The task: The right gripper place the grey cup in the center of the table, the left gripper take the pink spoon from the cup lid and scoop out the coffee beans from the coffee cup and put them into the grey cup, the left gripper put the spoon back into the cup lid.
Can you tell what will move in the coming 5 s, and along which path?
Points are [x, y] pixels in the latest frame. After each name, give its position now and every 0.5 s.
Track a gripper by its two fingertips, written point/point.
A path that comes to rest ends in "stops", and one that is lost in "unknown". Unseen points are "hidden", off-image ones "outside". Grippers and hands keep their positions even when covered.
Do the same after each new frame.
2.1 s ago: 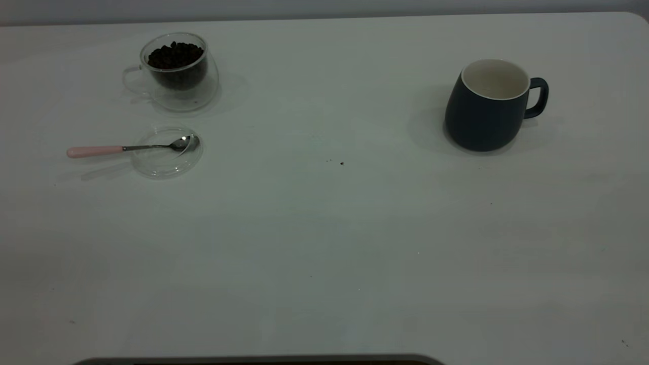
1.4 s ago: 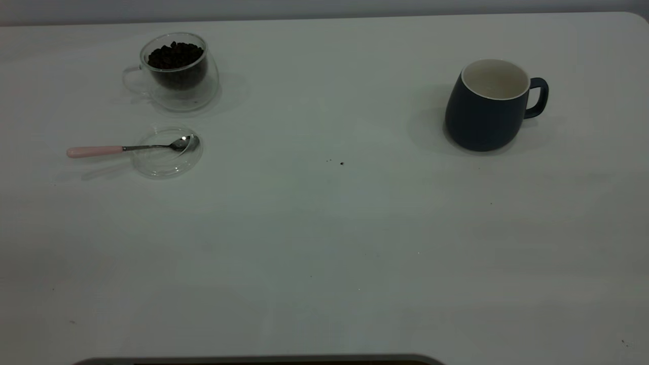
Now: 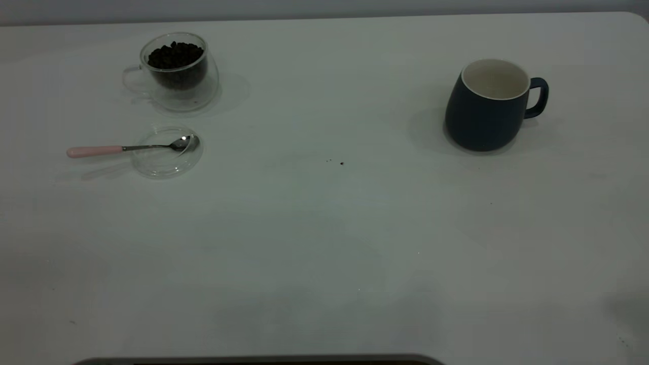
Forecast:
dark grey mug: [493, 104] [493, 104] [493, 104] [483, 104] [435, 104] [391, 105] [368, 108] stops
robot's right gripper: outside outside [617, 71]/[635, 32] [548, 97]/[556, 63] [507, 105]/[513, 70] [407, 107]/[410, 69] [339, 79]/[349, 38] outside outside outside outside

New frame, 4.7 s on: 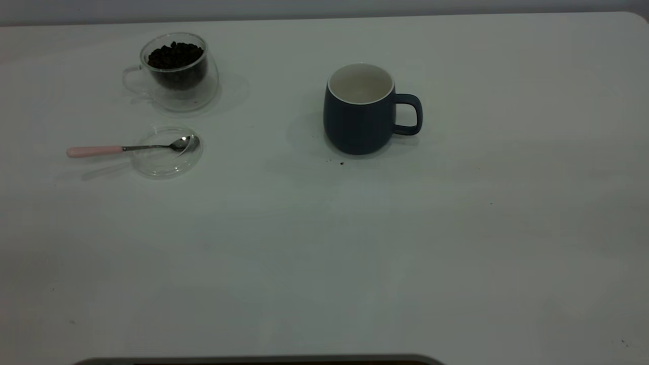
robot's left gripper: outside outside outside outside outside outside outside outside outside/[1, 101] [21, 160]/[38, 128] [63, 161]/[75, 130]

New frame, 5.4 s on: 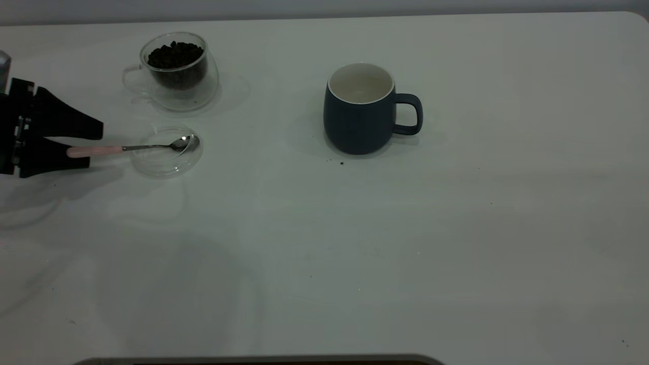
pink-handled spoon: [133, 148] [134, 146] [134, 143] [134, 141] [130, 141] [115, 128] [104, 83] [96, 34] [116, 44] [134, 58] [132, 60]
robot's left gripper: [89, 158]/[101, 131] [100, 153]/[109, 134] [102, 143]/[105, 137] [102, 143]/[105, 137] [99, 142]/[101, 136] [79, 132]/[80, 126] [26, 52]/[27, 46] [64, 28]/[68, 25] [103, 43]/[107, 41] [112, 60]/[116, 57] [103, 59]/[106, 54]

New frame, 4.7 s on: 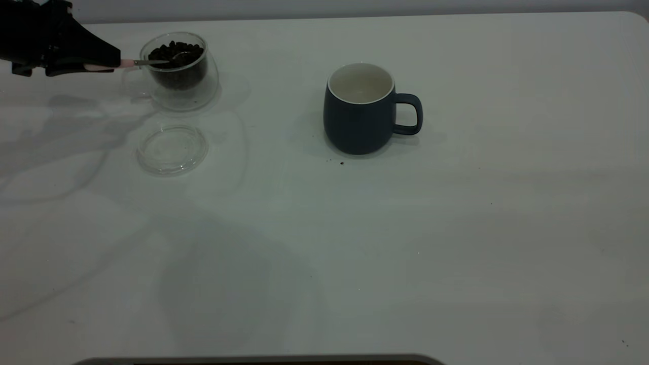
pink-handled spoon: [141, 63] [126, 59] [126, 62] [120, 51] [113, 39] [134, 33] [212, 43] [278, 59] [299, 64] [301, 66] [285, 57]
robot's left gripper: [114, 60]/[118, 56] [94, 58]/[97, 53] [97, 63]/[99, 57] [96, 56]/[97, 50] [80, 41]/[80, 33] [97, 37]/[96, 29] [174, 43]/[175, 35] [251, 57]/[253, 49] [271, 61]/[274, 55] [275, 64]/[278, 64] [256, 53]/[259, 49]

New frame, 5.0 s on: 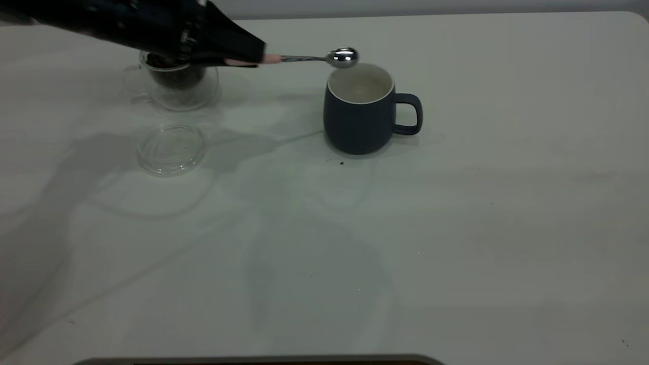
pink-handled spoon: [292, 59] [200, 31] [98, 67] [98, 107] [97, 147] [129, 150] [148, 144] [148, 147] [148, 150] stops
robot's left gripper: [261, 55]/[264, 52] [167, 26]/[168, 20] [59, 67]/[59, 61] [54, 132]/[54, 125] [63, 149]/[65, 144] [96, 151]/[98, 145] [117, 146]/[120, 141] [109, 157]/[121, 140] [62, 92]/[83, 79] outside outside

